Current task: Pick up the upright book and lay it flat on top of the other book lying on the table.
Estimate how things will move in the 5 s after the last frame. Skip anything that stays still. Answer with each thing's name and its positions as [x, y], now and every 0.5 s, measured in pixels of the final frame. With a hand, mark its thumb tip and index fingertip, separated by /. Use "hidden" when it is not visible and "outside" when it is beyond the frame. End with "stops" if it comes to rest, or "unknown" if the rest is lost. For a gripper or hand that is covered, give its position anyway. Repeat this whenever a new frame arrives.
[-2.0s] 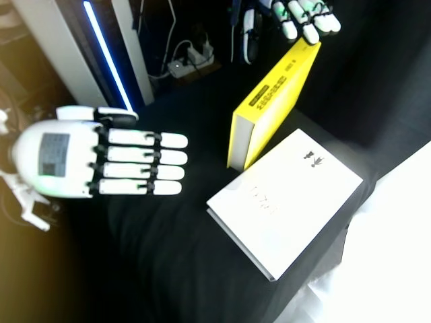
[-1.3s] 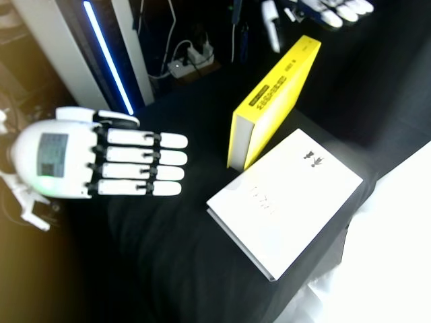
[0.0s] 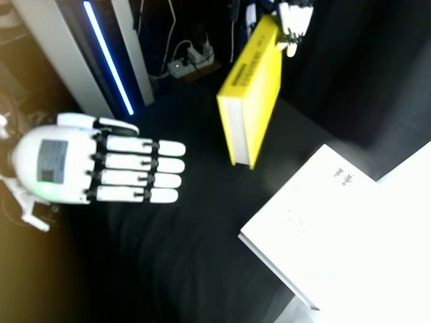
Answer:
yellow book: [254, 91] [251, 93] [252, 117] [228, 118] [224, 112] [221, 108] [215, 110] [210, 112] [213, 116] [227, 116] [267, 144]
left robot hand: [138, 132]/[185, 149] [147, 116]/[200, 124] [163, 93]/[226, 66] [195, 97]/[245, 66] [199, 107]/[232, 87] [196, 114]/[218, 103] [187, 113]/[208, 103] [178, 111]/[198, 103] [175, 111]/[196, 104] [181, 96]/[205, 82] [236, 118]/[262, 106]
right robot hand: [250, 42]/[280, 48] [250, 38]/[283, 44] [251, 61]/[283, 68] [236, 58]/[265, 70] [229, 52]/[252, 63] [228, 47]/[249, 54] [237, 46]/[269, 44] [246, 46]/[288, 33] [250, 48]/[290, 39] [258, 56]/[290, 43] [243, 76]/[281, 56]

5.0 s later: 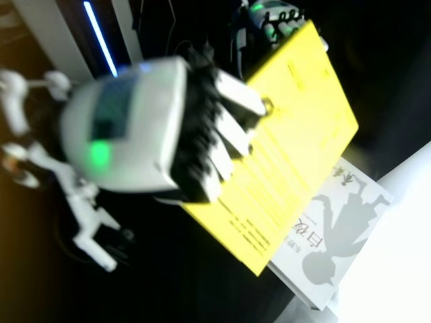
yellow book: [271, 147] [295, 177] [297, 190] [295, 179] [296, 168] [290, 165] [286, 164] [263, 166] [259, 165] [265, 170] [277, 170]
left robot hand: [242, 121]/[268, 109] [280, 153]/[308, 150] [284, 169]/[320, 170] [280, 163]/[326, 162] [283, 158]/[322, 151] [267, 159]/[310, 157] [257, 160]/[301, 163] [241, 175]/[275, 184] [239, 169]/[274, 177] [246, 159]/[285, 164] [255, 163]/[298, 172]
right robot hand: [241, 78]/[280, 57] [233, 82]/[269, 65] [228, 80]/[265, 64] [230, 79]/[268, 63] [233, 80]/[271, 62] [234, 77]/[273, 59] [233, 76]/[275, 60] [234, 76]/[276, 61] stops

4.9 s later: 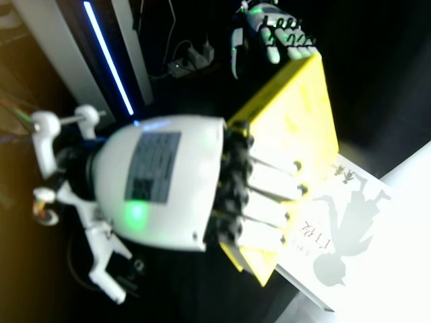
yellow book: [277, 168] [276, 178] [262, 176] [256, 177] [265, 183] [281, 185] [287, 189] [293, 199] [298, 208] [289, 195] [284, 190]
left robot hand: [256, 160]/[298, 168] [253, 175]/[298, 188] [243, 172]/[283, 183] [240, 174]/[278, 187] [246, 169]/[291, 179] [260, 163]/[310, 171] [265, 171]/[316, 182] [268, 191]/[316, 205] [271, 211]/[316, 229] [262, 205]/[301, 223] [245, 195]/[296, 215]

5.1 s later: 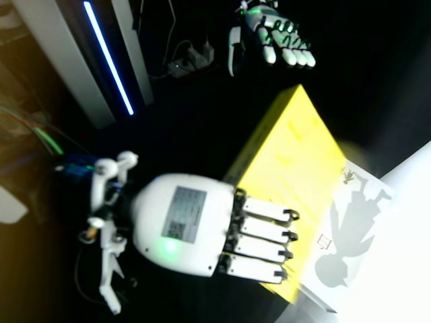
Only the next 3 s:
yellow book: [285, 192] [291, 197] [298, 196] [300, 203] [307, 219] [314, 236] [314, 236]
left robot hand: [242, 195]/[297, 216] [241, 195]/[317, 222] [245, 191]/[318, 225] [248, 195]/[317, 234] [250, 204]/[319, 251] [233, 188]/[305, 232] [189, 134]/[253, 157]
right robot hand: [232, 75]/[271, 63] [233, 73]/[271, 59] [234, 73]/[273, 59] [233, 73]/[274, 59] [233, 73]/[274, 60] [234, 73]/[275, 61] [236, 70]/[280, 59]

